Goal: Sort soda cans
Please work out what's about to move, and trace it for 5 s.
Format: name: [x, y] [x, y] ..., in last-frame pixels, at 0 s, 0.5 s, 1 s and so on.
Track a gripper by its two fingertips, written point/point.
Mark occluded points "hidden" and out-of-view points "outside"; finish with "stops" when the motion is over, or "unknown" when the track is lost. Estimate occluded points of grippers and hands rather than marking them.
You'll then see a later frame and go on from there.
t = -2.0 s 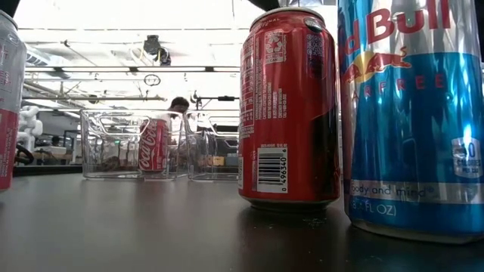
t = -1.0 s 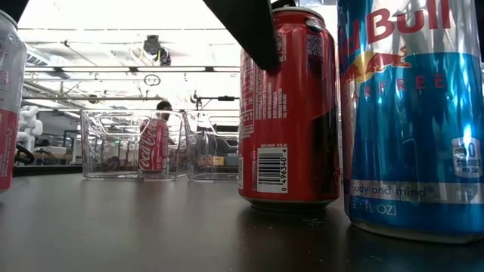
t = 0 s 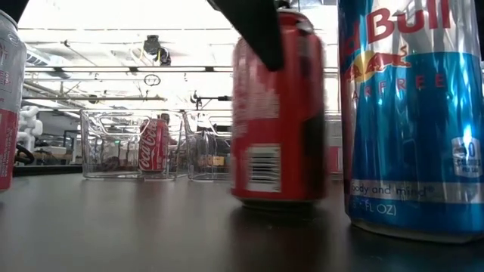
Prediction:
red Coca-Cola can: [278, 110] [234, 47] [235, 51] [234, 107] [216, 110] [197, 96] [186, 132] [183, 142] stops
left gripper: [276, 70]/[274, 83] [246, 14]/[227, 32] [245, 32]/[224, 42] [240, 93]/[222, 95] [225, 97]/[209, 98] [206, 85]/[190, 85] [197, 121]/[178, 120] [195, 131]/[173, 130] [194, 132]/[170, 131] [193, 131]/[169, 130] [192, 122]/[171, 122]

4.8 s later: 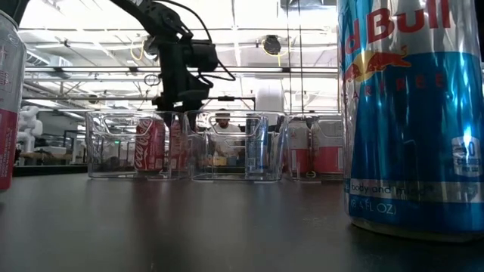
left gripper: [193, 129]/[169, 128] [191, 111]/[175, 113] outside outside [149, 7]/[154, 21] [98, 13]/[132, 48] [85, 14]/[122, 47] stops

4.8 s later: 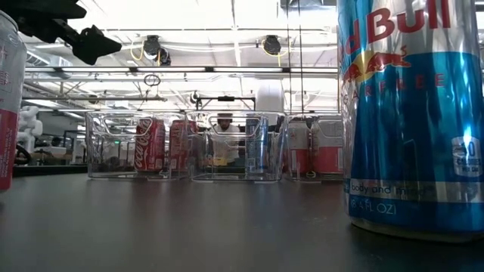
blue Red Bull can: [413, 113] [413, 113] [413, 113] [413, 113] [382, 101] [306, 71] [230, 40] [222, 95] [223, 129] [223, 139] [222, 141]
right gripper: outside outside outside outside outside outside [209, 20]/[234, 27] [212, 82]/[234, 86] [214, 118]/[235, 120] [216, 130]/[232, 127] [216, 132]/[224, 127]

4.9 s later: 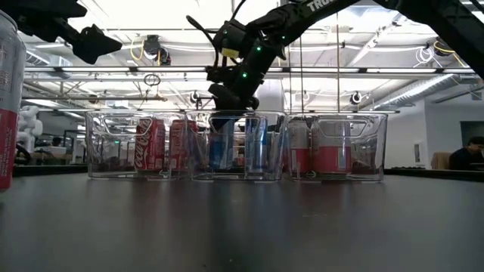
left gripper: [86, 11]/[123, 45] [86, 11]/[123, 45] [86, 11]/[123, 45] [86, 11]/[123, 45] [86, 11]/[123, 45] [86, 11]/[123, 45] [86, 11]/[123, 45] [86, 11]/[123, 45] [86, 11]/[123, 45] [97, 9]/[130, 42] [121, 4]/[150, 35]
right gripper: [216, 131]/[225, 127] [217, 133]/[224, 129] [218, 134]/[223, 131] [218, 135]/[222, 132] [218, 136]/[223, 132] [218, 134]/[224, 130] [218, 131]/[225, 126] [229, 96]/[241, 97] [249, 59]/[265, 70] [296, 45]/[304, 61] [354, 28]/[340, 61]

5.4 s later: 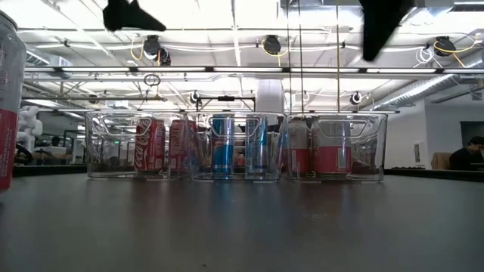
pink and silver seltzer can: [8, 102] [8, 102] [8, 102] [8, 102] [8, 102] [7, 102] [6, 100] [20, 83] [125, 49] [274, 41] [287, 80]
left gripper: [140, 0]/[166, 29] [93, 0]/[138, 30] [45, 0]/[111, 31] [6, 0]/[86, 32] [0, 0]/[67, 31] [0, 15]/[38, 42] [0, 45]/[9, 63] [20, 36]/[22, 56] [137, 15]/[139, 37] [281, 23]/[258, 39] [291, 69]/[270, 76]
right gripper: [401, 15]/[368, 61] outside outside outside outside outside outside outside outside [469, 48]/[458, 87] [416, 48]/[419, 91]

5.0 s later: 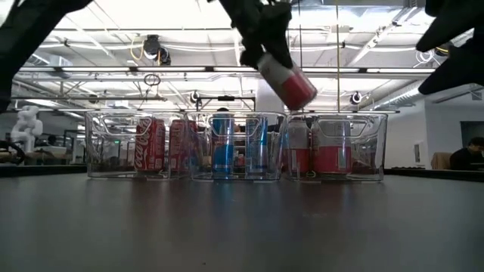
pink and silver seltzer can: [287, 80] [291, 112] [289, 66] [275, 71] [264, 85] [264, 129] [270, 131] stops
left gripper: [291, 69]/[270, 76] [293, 102]/[274, 104] [292, 54]/[271, 62] [280, 57]/[259, 64] [271, 70]/[249, 76] [276, 111]/[250, 112] [292, 81]/[257, 97] [282, 35]/[255, 60] [244, 11]/[234, 29] outside [113, 0]/[132, 3]
right gripper: [416, 48]/[419, 91] [396, 56]/[405, 94] [396, 57]/[404, 95] [411, 39]/[422, 101] [424, 25]/[439, 106] [425, 26]/[445, 107] [424, 24]/[443, 107] [411, 22]/[412, 92] [355, 16]/[338, 55] [276, 12]/[274, 38] [257, 62]/[264, 75]

